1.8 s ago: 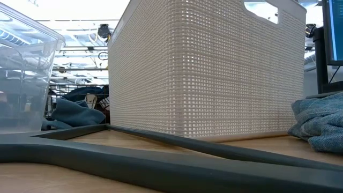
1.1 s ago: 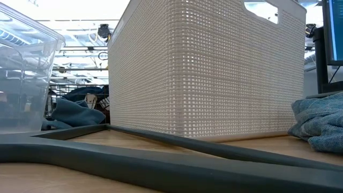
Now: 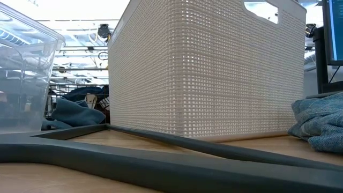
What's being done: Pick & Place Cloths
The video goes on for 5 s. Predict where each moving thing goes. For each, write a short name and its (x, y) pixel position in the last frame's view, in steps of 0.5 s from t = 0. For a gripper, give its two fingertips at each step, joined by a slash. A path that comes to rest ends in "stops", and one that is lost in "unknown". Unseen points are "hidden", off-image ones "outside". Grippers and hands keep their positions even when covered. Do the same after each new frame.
teal cloth: hidden hidden hidden (93, 2) (45, 8) (17, 32) (1, 47) hidden (1, 73) (3, 86) (5, 98)

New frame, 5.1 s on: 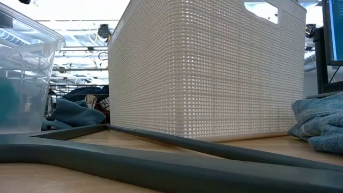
teal cloth: (5, 101) (9, 114) (12, 123) stops
robot's left gripper: outside outside (65, 12)/(63, 7) (75, 30)/(75, 27) (71, 54)/(76, 51) (77, 84)/(83, 80) (78, 89)/(84, 83) (76, 100)/(81, 97) (75, 103)/(80, 101) (75, 104)/(80, 104) (75, 104)/(76, 104)
robot's right gripper: outside outside outside outside outside outside outside/(210, 1) (224, 23)/(224, 27) (226, 28)/(226, 32) (226, 25)/(226, 30) (229, 20)/(228, 25)

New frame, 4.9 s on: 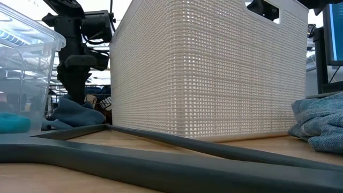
blue-gray cloth: (73, 115) (74, 108) (74, 100) (70, 93) (78, 78) (102, 45) (103, 19) hidden hidden hidden hidden
robot's left gripper: (76, 104)/(77, 104) (70, 90)/(70, 90) (74, 64)/(74, 64) (82, 18)/(82, 18) outside outside outside outside outside outside outside
robot's right gripper: (228, 21)/(228, 26) (228, 20)/(228, 25) (228, 16)/(228, 21) (228, 16)/(228, 21) (226, 10)/(226, 15) outside outside outside outside outside outside

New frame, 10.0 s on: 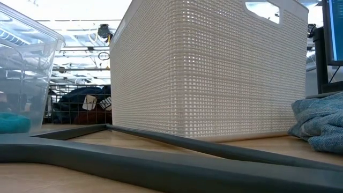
blue-gray cloth: hidden (14, 9) (12, 40) (12, 72) (12, 93) (12, 94) stops
robot's left gripper: outside outside outside outside outside (26, 24)/(37, 8) (48, 19)/(57, 4) outside outside outside outside
robot's right gripper: outside outside outside outside outside outside (293, 19)/(291, 27) (324, 66)/(325, 70) (322, 88)/(324, 90) (311, 100)/(316, 102) (316, 120)/(326, 120)

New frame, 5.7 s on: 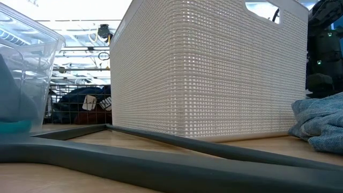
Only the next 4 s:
dark gray cloth: hidden (313, 99) (309, 70) (274, 23) hidden hidden hidden hidden hidden
robot's right gripper: (324, 123)/(326, 123) (308, 108)/(309, 108) (293, 74)/(293, 74) (270, 27)/(270, 27) outside outside outside outside outside

